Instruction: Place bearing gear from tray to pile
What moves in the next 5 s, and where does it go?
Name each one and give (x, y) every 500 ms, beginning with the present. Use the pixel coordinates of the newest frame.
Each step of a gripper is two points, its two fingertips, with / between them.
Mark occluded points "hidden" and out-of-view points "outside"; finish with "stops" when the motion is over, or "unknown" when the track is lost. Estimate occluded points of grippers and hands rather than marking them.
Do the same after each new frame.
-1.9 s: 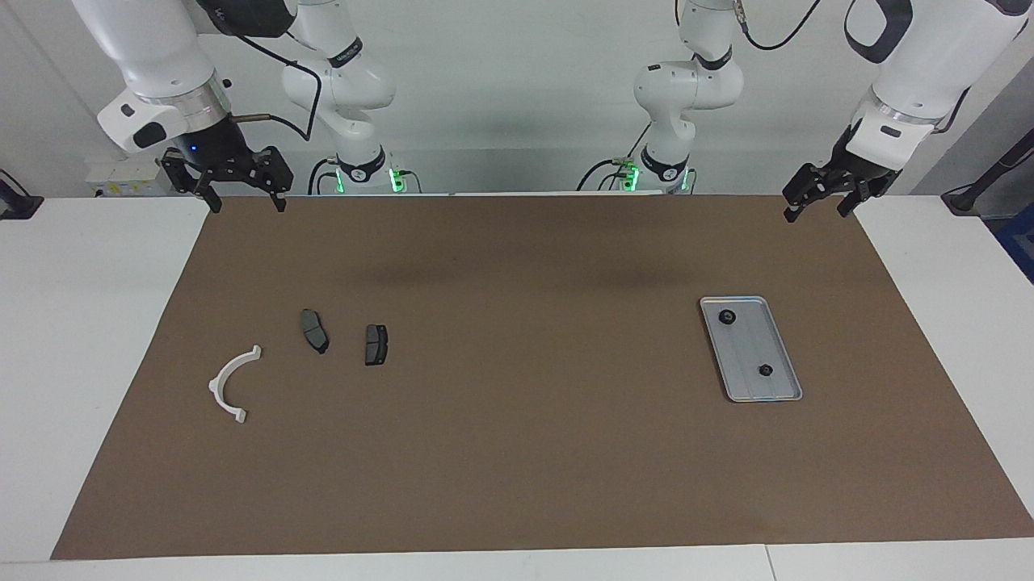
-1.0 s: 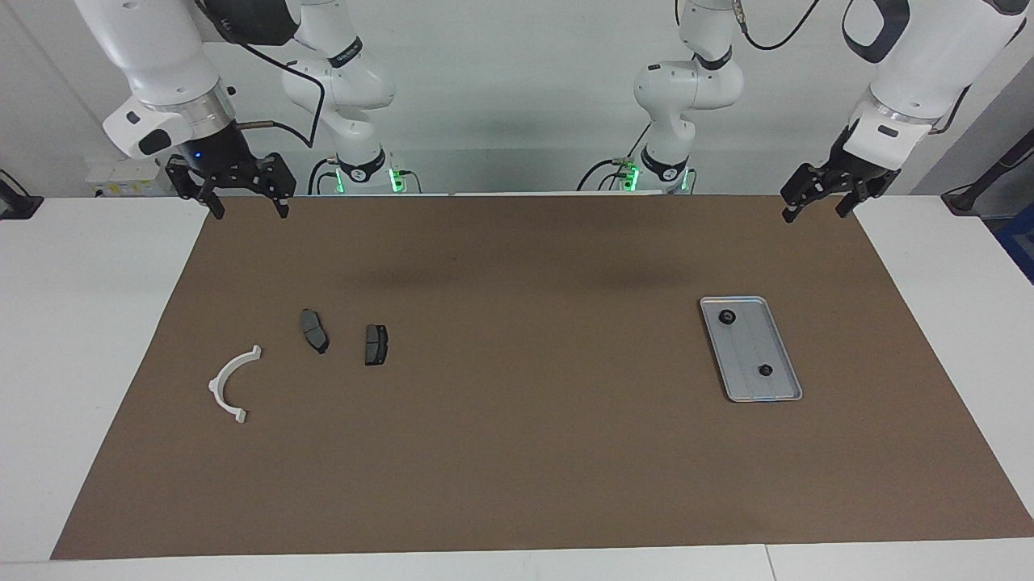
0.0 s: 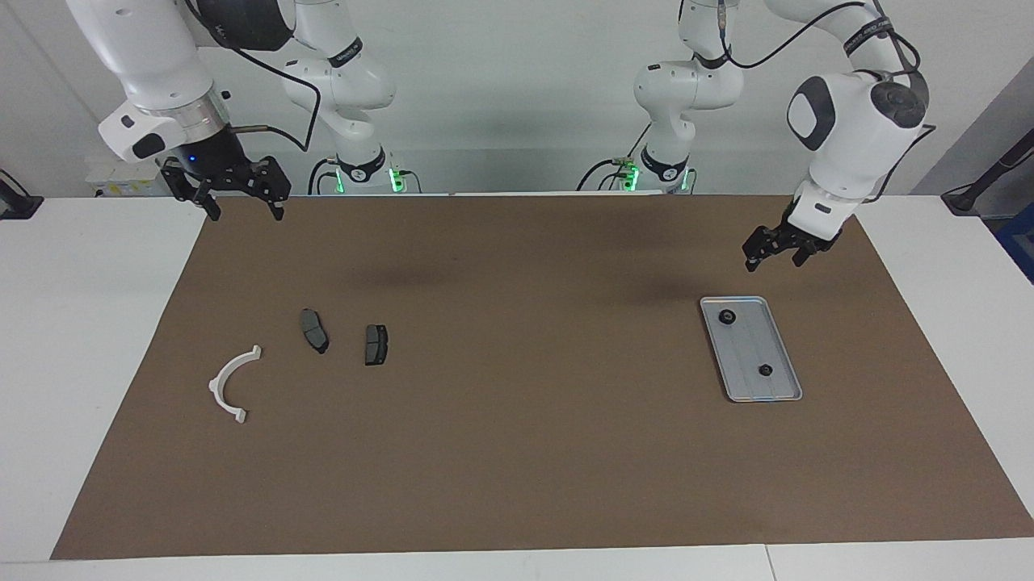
larger black bearing gear: (727, 316) (727, 316) (727, 316) (727, 316) (727, 316) (727, 316) (726, 317) (717, 317) (642, 327) (566, 352) (526, 368)
robot's left gripper: (753, 268)/(796, 262) (744, 301)/(775, 297) (732, 312)/(757, 308) (726, 321)/(751, 317) (716, 323)/(740, 319) (713, 323)/(737, 319) (718, 322)/(732, 320) (713, 323)/(728, 319) (630, 326)/(644, 320) (561, 360)/(575, 353) (526, 374)/(539, 366)
robot's right gripper: (218, 216)/(277, 216) (219, 216)/(278, 216) (227, 238)/(285, 237) (225, 242)/(283, 241) (231, 246)/(288, 245) (232, 248)/(289, 246) (229, 248)/(287, 246) (227, 249)/(285, 246) (215, 250)/(273, 247) (214, 253)/(273, 249) (216, 266)/(275, 262)

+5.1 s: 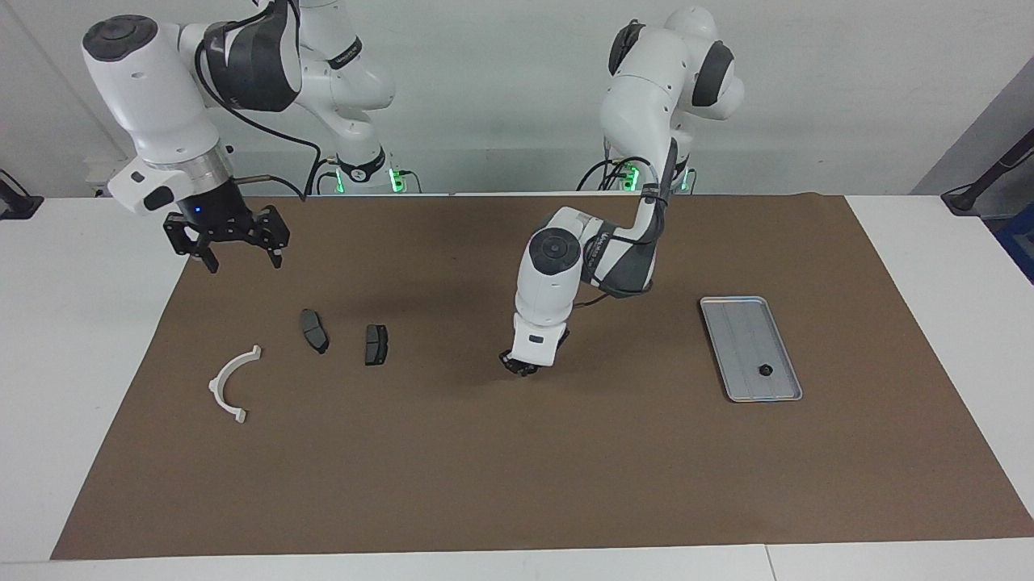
larger black bearing gear: (522, 370) (503, 360) (505, 359) stops
robot's left gripper: (522, 374)/(536, 366) (499, 363)/(513, 356) (504, 365)/(517, 357) (500, 369)/(534, 346) (573, 361)/(610, 337) (698, 353)/(732, 342) (766, 363)/(796, 358) (777, 369)/(804, 366) (770, 374)/(796, 369) (761, 376)/(786, 371) (759, 376)/(784, 370)
robot's right gripper: (217, 268)/(275, 264) (220, 277)/(278, 272) (221, 277)/(279, 272) (221, 277)/(280, 272) (237, 303)/(294, 297) (354, 353)/(405, 346) (436, 343)/(484, 341) (483, 338)/(529, 337) (487, 344)/(533, 342) (488, 350)/(532, 349) (490, 353)/(534, 351)

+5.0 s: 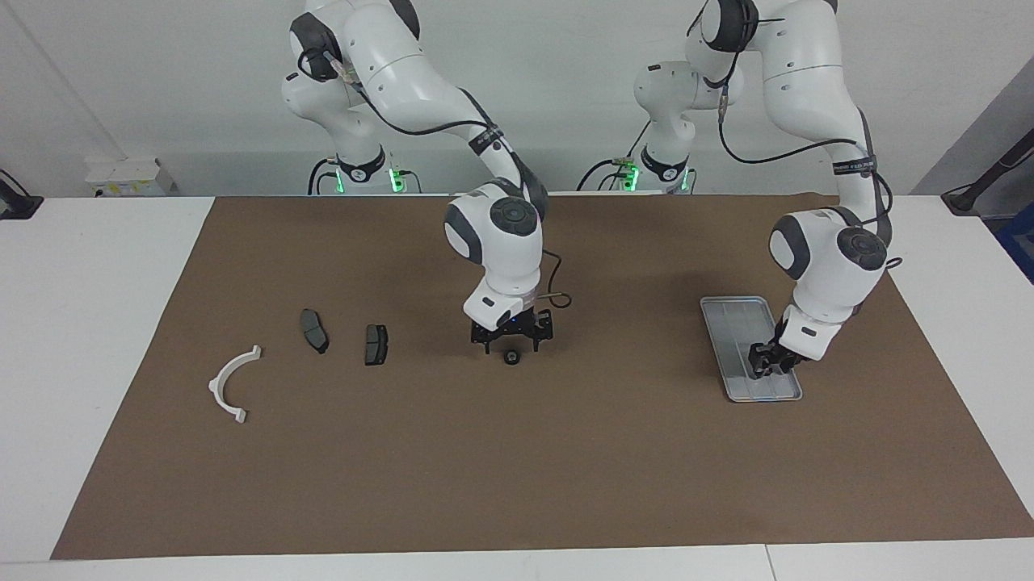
larger black bearing gear: (511, 357) (511, 357) (511, 357) (511, 357) (506, 357) (409, 374) (313, 384) (270, 375) (271, 376) (276, 381) (279, 384)
smaller black bearing gear: (766, 370) (766, 370) (766, 370) (763, 370) (748, 358) (635, 343) (551, 356) (505, 371) (498, 368) (502, 367) (507, 363)
robot's left gripper: (759, 376)/(784, 371) (759, 375)/(780, 370) (764, 374)/(774, 372) (764, 374)/(773, 372) (749, 362)/(759, 359) (644, 350)/(653, 345) (536, 353)/(546, 348) (510, 373)/(519, 366) (501, 370)/(509, 363) (505, 370)/(514, 364) (502, 376)/(527, 356)
robot's right gripper: (490, 353)/(534, 351) (491, 357)/(534, 355) (492, 358)/(531, 356) (495, 359)/(526, 357) (502, 361)/(518, 360) (419, 381)/(438, 379) (284, 391)/(306, 386) (260, 379)/(280, 373) (261, 381)/(280, 376) (266, 385)/(284, 380) (268, 390)/(286, 385)

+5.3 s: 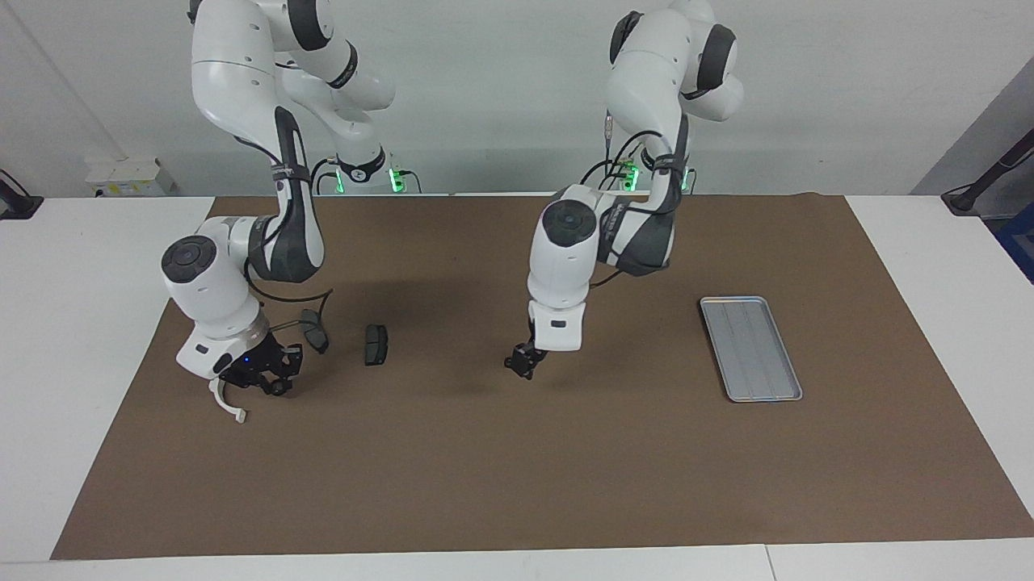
robot's left gripper: (528, 377)/(561, 348) (677, 324)/(710, 296) (760, 271)/(799, 248) (815, 235)/(858, 218) (816, 203)/(861, 191) (805, 201)/(851, 189) (804, 202)/(849, 190) (803, 203)/(849, 192) (806, 203)/(855, 195) stops
robot's right gripper: (269, 390)/(287, 385) (274, 392)/(292, 388) (265, 394)/(305, 385) (285, 392)/(329, 383) (380, 372)/(423, 369) (473, 338)/(521, 337) (486, 348)/(532, 347) (487, 356)/(532, 354) (486, 361)/(530, 359) (486, 362)/(530, 360) (498, 363)/(522, 362)

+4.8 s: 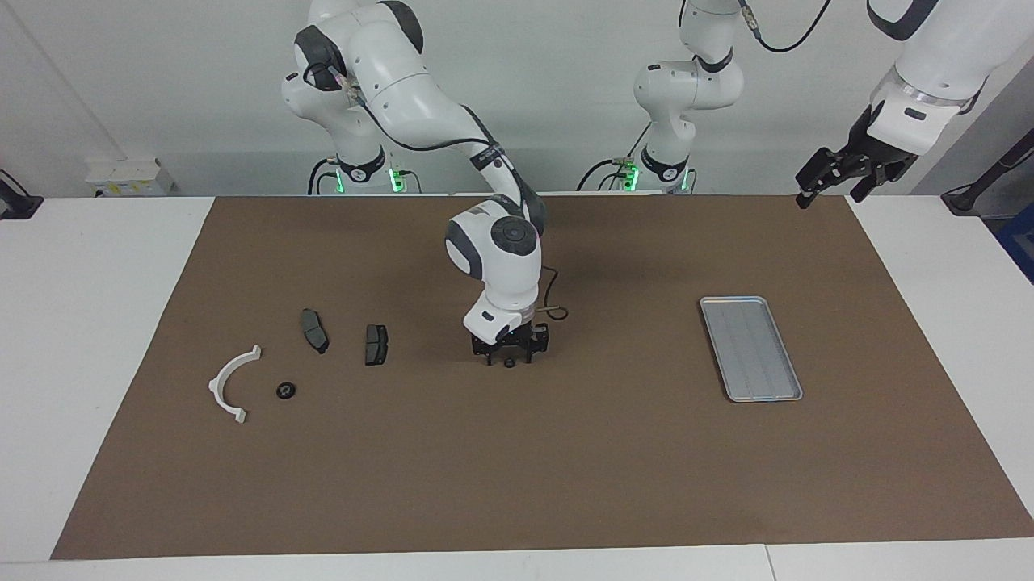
smaller black bearing gear: (509, 361) (509, 361) (460, 381) (331, 409) (333, 399) (333, 385) stops
robot's left gripper: (805, 203)/(856, 197) (805, 210)/(855, 204) (799, 213)/(849, 207) (784, 214)/(835, 209) stops
robot's right gripper: (491, 363)/(527, 361) (505, 364)/(516, 363) (455, 382)/(467, 381) (323, 410)/(336, 408) (326, 400)/(339, 397) (330, 384)/(342, 382) (322, 381)/(334, 379) (308, 379)/(352, 371) (268, 354)/(325, 347) (242, 257)/(306, 255) (226, 205)/(290, 204)

